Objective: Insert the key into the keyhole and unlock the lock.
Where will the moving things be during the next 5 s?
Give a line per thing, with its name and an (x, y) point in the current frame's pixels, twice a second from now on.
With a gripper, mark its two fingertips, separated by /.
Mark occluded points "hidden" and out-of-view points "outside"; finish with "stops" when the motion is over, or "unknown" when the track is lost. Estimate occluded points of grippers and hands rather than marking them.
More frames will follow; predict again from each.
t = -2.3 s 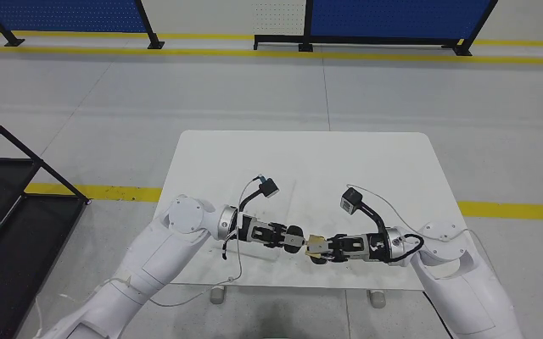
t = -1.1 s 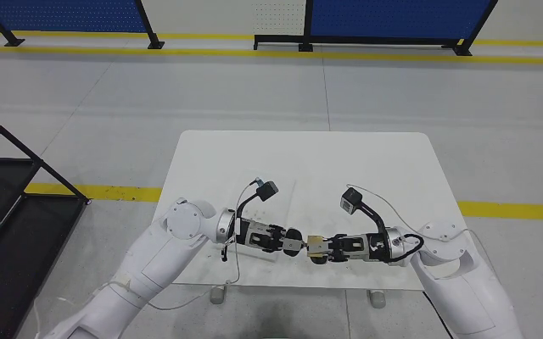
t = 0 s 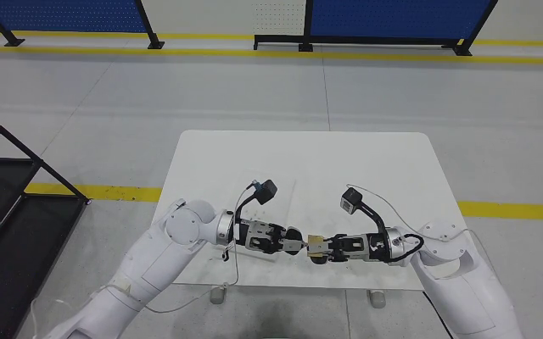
robot's left gripper: (304, 245)/(304, 246) (304, 246)/(304, 246) (303, 246)/(303, 246) (304, 246)/(304, 247) (305, 248)/(305, 249) (304, 249)/(304, 249) (304, 249)/(304, 250) (305, 249)/(305, 250) (306, 250)/(306, 251) (305, 250)/(305, 251) (294, 221)/(294, 267)

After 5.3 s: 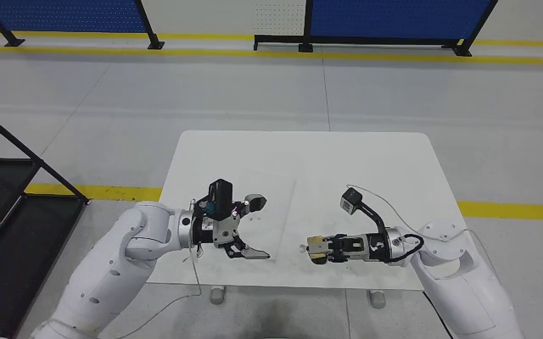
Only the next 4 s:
brass padlock: (321, 247) (321, 247) (310, 213) (323, 199) (327, 207) (327, 208) (326, 206) (322, 202) (320, 200)
small silver key: (305, 248) (305, 248) (296, 214) (315, 198) (321, 206) (322, 207) (322, 207) (325, 209) (327, 208)
robot's left gripper: (266, 198)/(268, 260) (249, 194)/(254, 257) stops
robot's right gripper: (307, 250)/(307, 250) (306, 250)/(307, 250) (297, 215)/(297, 215) (314, 198)/(315, 199) (319, 205)/(320, 206) (321, 206)/(322, 207) (318, 204)/(325, 209) (311, 189)/(342, 208) (316, 179)/(348, 195)

